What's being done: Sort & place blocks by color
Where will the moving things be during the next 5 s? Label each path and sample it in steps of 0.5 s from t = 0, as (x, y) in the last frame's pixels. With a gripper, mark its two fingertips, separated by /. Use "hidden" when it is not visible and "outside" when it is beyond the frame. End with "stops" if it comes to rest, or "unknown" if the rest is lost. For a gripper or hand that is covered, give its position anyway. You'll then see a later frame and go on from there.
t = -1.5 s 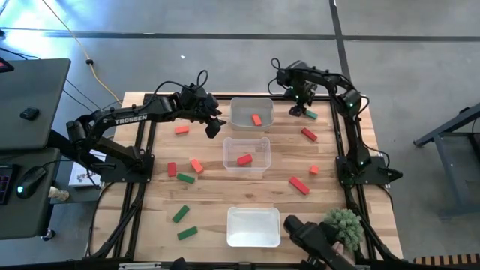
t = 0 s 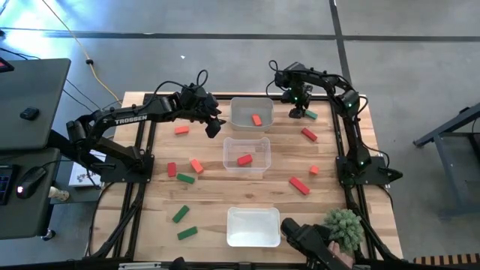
green block: (310, 114) (310, 114) (310, 114) (310, 113) (310, 113) (304, 110) (285, 123) hidden hidden hidden hidden
robot's left gripper: (221, 113)/(226, 121) (221, 112)/(225, 120) (221, 112)/(225, 120) (221, 112)/(225, 120) (221, 112)/(225, 120) (221, 112)/(225, 120) (217, 123)/(221, 132) (216, 137)/(218, 146) (217, 147)/(220, 155) (213, 160)/(218, 168) (208, 164)/(212, 173)
robot's right gripper: (304, 118)/(307, 110) (303, 116)/(306, 109) (306, 118)/(309, 111) (307, 116)/(308, 113) (307, 115)/(309, 112) (302, 109)/(304, 106) (282, 117)/(284, 115) (261, 153)/(262, 150) (253, 190)/(253, 186) (255, 219)/(254, 215) (258, 227)/(256, 223)

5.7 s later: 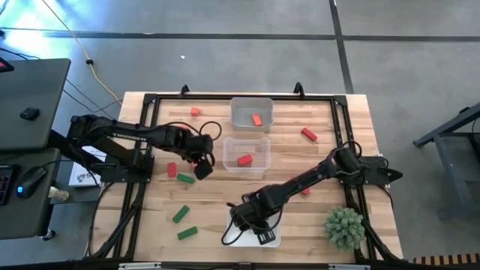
orange block: (181, 130) hidden (181, 130) (181, 130) (181, 130) (182, 130) (191, 124) (204, 114) (217, 103) (228, 88) (239, 91)
robot's left gripper: (203, 156)/(208, 165) (194, 137)/(200, 147) (184, 119)/(190, 128) (181, 122)/(186, 132) (180, 128)/(184, 138) (181, 132)/(183, 135) (185, 127)/(187, 130) (200, 115)/(202, 119) (218, 102)/(220, 106) (226, 86)/(228, 90) (238, 92)/(240, 95)
robot's right gripper: (255, 230)/(252, 222) (249, 201)/(245, 192) (247, 177)/(245, 169) (246, 164)/(245, 156) (246, 161)/(245, 154) (250, 160)/(249, 152) (256, 149)/(256, 141) (262, 130)/(264, 122) (271, 118)/(274, 110) (278, 108)/(282, 100) (281, 104)/(287, 98)

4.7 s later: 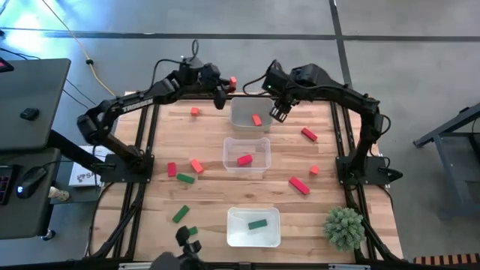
orange block: (233, 83) (240, 94) (241, 102) (242, 104) (242, 105) (243, 110) (244, 115) stops
long red block: (299, 185) (299, 185) (299, 185) (299, 185) (299, 185) (299, 185) (299, 185) (300, 185) (300, 185) (295, 172) hidden
robot's left gripper: (232, 84)/(234, 88) (238, 98)/(240, 102) (239, 106)/(241, 109) (240, 107)/(242, 110) (239, 106)/(242, 110) (239, 105)/(242, 109) (235, 97)/(238, 102) (229, 90)/(233, 96) (219, 103)/(222, 108) (210, 109)/(213, 115) (197, 111)/(200, 117)
robot's right gripper: (282, 104)/(287, 96) (280, 108)/(286, 101) (277, 117)/(282, 110) (285, 142)/(289, 135) (295, 169)/(300, 163) (296, 184)/(301, 178) (297, 187)/(304, 179) (297, 189)/(304, 182) (298, 186)/(301, 184) (292, 175)/(295, 172) (286, 151)/(290, 148)

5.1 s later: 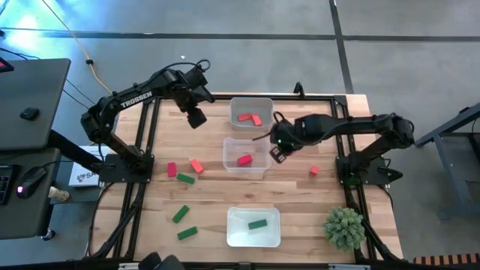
long red block: hidden (261, 133) (253, 145) (252, 150) (253, 151) stops
robot's left gripper: (195, 112)/(198, 119) (184, 125)/(188, 131) (185, 133)/(189, 139) (188, 145)/(191, 152) (187, 154)/(190, 161) (184, 159)/(187, 167) (180, 161)/(183, 169) (170, 171)/(173, 180) (172, 189)/(177, 198) (174, 202)/(181, 209) (180, 211)/(187, 218)
robot's right gripper: (282, 146)/(285, 144) (252, 132)/(254, 128) (246, 148)/(247, 144) (251, 156)/(252, 152) (253, 159)/(255, 152) (254, 157)/(256, 148) (253, 146)/(257, 138) (252, 143)/(257, 136) (251, 150)/(256, 143) (252, 153)/(256, 145) (254, 153)/(258, 146)

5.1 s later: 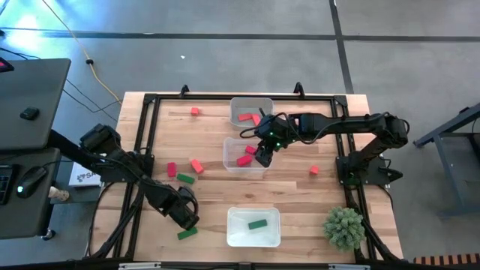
green block: hidden hidden hidden (209, 189) (219, 184) (230, 184) (245, 200) (248, 216) (246, 220) (244, 222) hidden
robot's left gripper: (180, 210)/(186, 217) (179, 210)/(183, 214) (189, 203)/(191, 205) (212, 187)/(212, 191) (223, 184)/(223, 188) (231, 180)/(231, 184) (245, 200)/(245, 204) (250, 217)/(250, 221) (247, 219)/(246, 222) (245, 221)/(244, 226) (245, 220)/(244, 229)
robot's right gripper: (254, 154)/(258, 146) (255, 154)/(259, 146) (254, 158)/(259, 151) (253, 153)/(259, 147) (252, 145)/(259, 139) (252, 142)/(260, 136) (259, 138)/(267, 134) (263, 133)/(271, 129) (262, 136)/(271, 132) (262, 139)/(271, 135) (263, 141)/(272, 138)

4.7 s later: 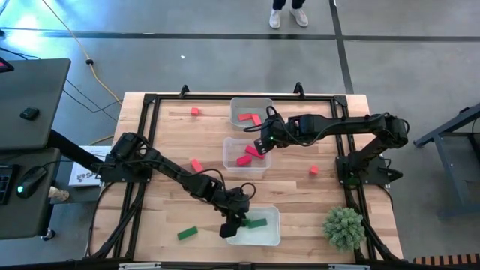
robot's left gripper: (245, 221)/(244, 227) (249, 223)/(247, 231) (249, 216)/(246, 226) (255, 192)/(253, 201) (255, 157)/(256, 166) (253, 141)/(255, 150) (246, 136)/(249, 143) (244, 130)/(247, 138) (240, 127)/(243, 135) (224, 122)/(228, 130) (209, 104)/(213, 112)
robot's right gripper: (263, 141)/(271, 137) (263, 141)/(272, 138) (270, 143)/(278, 139) (282, 139)/(290, 133) (293, 131)/(299, 122) (298, 123)/(305, 115) (305, 132)/(311, 125) (307, 138)/(314, 131) (307, 142)/(313, 136) (308, 138)/(310, 136) (300, 131)/(303, 130)

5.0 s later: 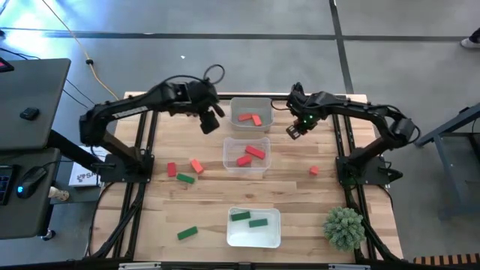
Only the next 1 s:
robot's left gripper: (209, 104)/(213, 112) (195, 95)/(200, 102) (190, 97)/(194, 105)
robot's right gripper: (300, 131)/(303, 130) (280, 118)/(283, 117) (256, 119)/(259, 117)

